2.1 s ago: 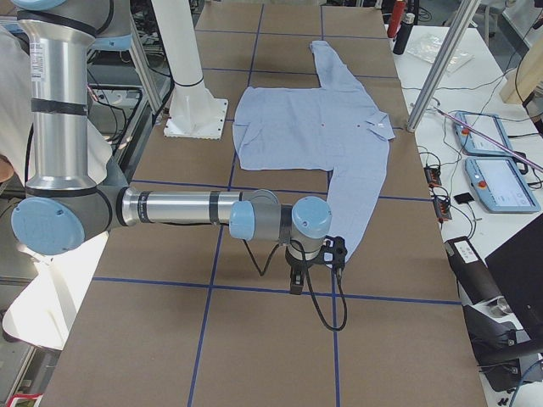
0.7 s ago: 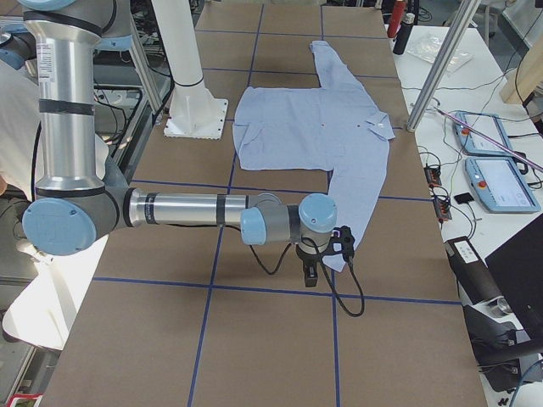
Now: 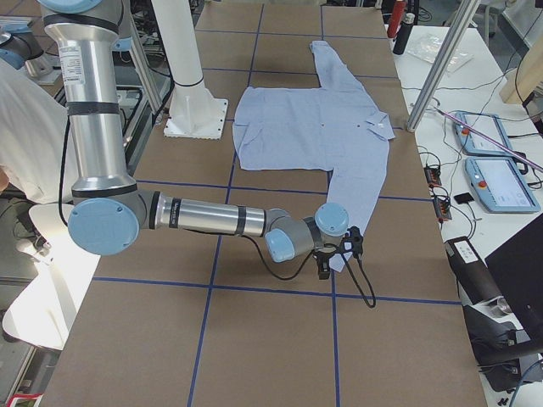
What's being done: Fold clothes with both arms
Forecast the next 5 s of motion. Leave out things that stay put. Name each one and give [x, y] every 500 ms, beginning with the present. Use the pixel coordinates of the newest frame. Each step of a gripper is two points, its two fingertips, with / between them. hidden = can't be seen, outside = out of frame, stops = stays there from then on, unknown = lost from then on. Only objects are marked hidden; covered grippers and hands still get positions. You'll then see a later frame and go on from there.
robot's right gripper: [318, 247]/[321, 273] [326, 243]/[327, 267] [323, 249]/[323, 268] [320, 250]/[320, 265] [319, 251]/[319, 263] [319, 255]/[319, 263] [319, 256]/[319, 264] [319, 258]/[318, 264] [322, 256]/[322, 256] [335, 229]/[335, 230] [343, 183]/[343, 183]

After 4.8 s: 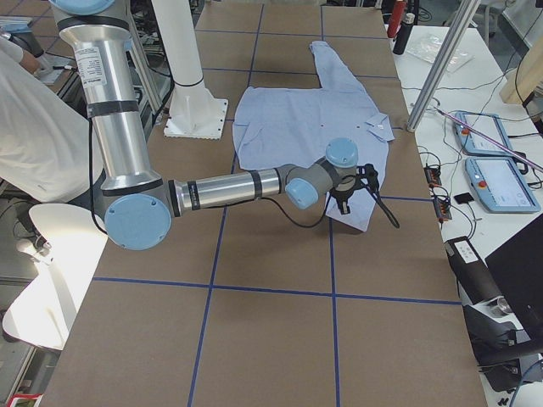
light blue shirt: [318, 133] [316, 130] [314, 127] stops
robot's left gripper: outside outside outside outside outside outside outside outside [326, 3]/[325, 10] [323, 16]/[323, 24] [320, 27]/[321, 34]
robot's right gripper: [342, 198]/[342, 199] [343, 146]/[343, 147] [346, 104]/[346, 104] [346, 84]/[346, 84] [344, 85]/[344, 85] [337, 95]/[338, 95] [329, 90]/[331, 93] [322, 80]/[333, 91] [325, 82]/[333, 94] [339, 107]/[344, 122] [337, 124]/[344, 141]

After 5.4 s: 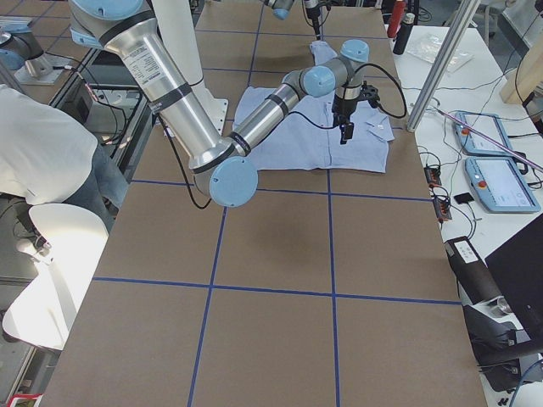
robot's left gripper: [318, 33]/[318, 39] [315, 38]/[316, 44] [315, 40]/[315, 45] [315, 41]/[315, 44] [315, 42]/[315, 43] [317, 42]/[317, 42] [325, 36]/[325, 37] [337, 35]/[337, 35] [333, 57]/[333, 57] [331, 68]/[331, 68] [331, 67]/[331, 67]
robot's right gripper: [335, 127]/[342, 144] [334, 126]/[341, 142] [334, 124]/[341, 141] [334, 123]/[341, 140] [333, 123]/[341, 139] [334, 123]/[341, 140] [332, 127]/[339, 144] [331, 135]/[337, 152] [328, 141]/[333, 158] stops

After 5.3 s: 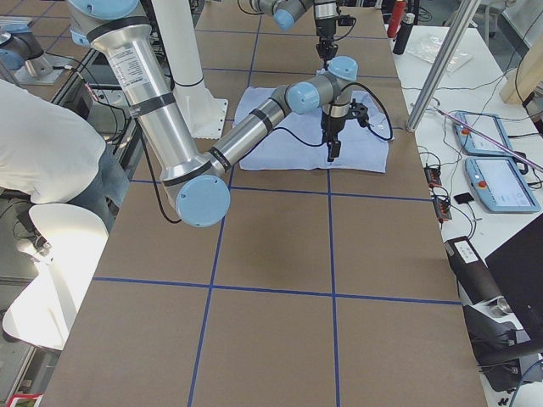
robot's left gripper: [327, 70]/[327, 70] [325, 83]/[325, 83] [313, 107]/[313, 107] [307, 121]/[307, 121] [306, 118]/[310, 120] [303, 110]/[308, 113] [295, 86]/[299, 90] [290, 67]/[292, 72] [289, 64]/[290, 70] stops
robot's right gripper: [324, 143]/[330, 161] [324, 144]/[329, 162] [324, 144]/[329, 161] [323, 143]/[329, 161] [322, 141]/[328, 159] [311, 138]/[315, 156] [290, 140]/[290, 158] [269, 149]/[268, 166] [251, 150]/[249, 166] [247, 157]/[245, 173] [246, 162]/[244, 172]

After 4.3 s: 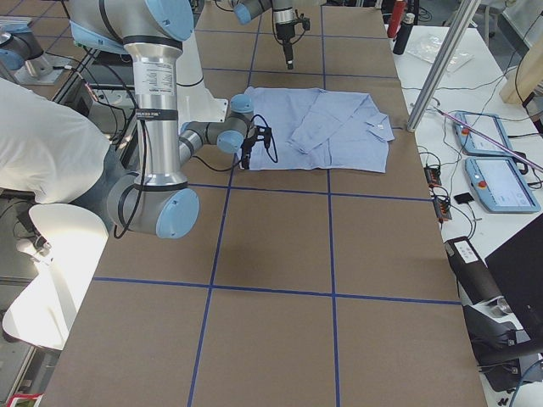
robot's right gripper: [248, 155]/[246, 171] [246, 159]/[244, 173] [245, 163]/[244, 172] [244, 163]/[243, 171] [242, 163]/[241, 171] [239, 164]/[238, 171] [238, 165]/[238, 169] [238, 166]/[238, 166] [241, 165]/[241, 166] [241, 162]/[240, 170] [243, 157]/[240, 173]

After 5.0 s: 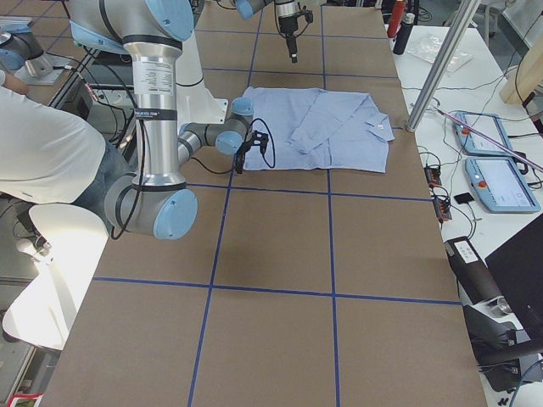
robot's left gripper: [292, 58]/[295, 63] [292, 58]/[295, 63] [292, 58]/[295, 63] [291, 56]/[294, 61] [291, 55]/[293, 61] [291, 55]/[293, 61] [287, 57]/[289, 64] [266, 70]/[269, 78] [255, 78]/[259, 86] [256, 83]/[260, 89] [254, 85]/[257, 90]
robot's right gripper: [243, 157]/[240, 173] [243, 161]/[241, 173] [243, 163]/[241, 173] [243, 165]/[241, 172] [243, 166]/[242, 168] [244, 162]/[244, 162] [248, 157]/[248, 158] [254, 150]/[254, 150] stops

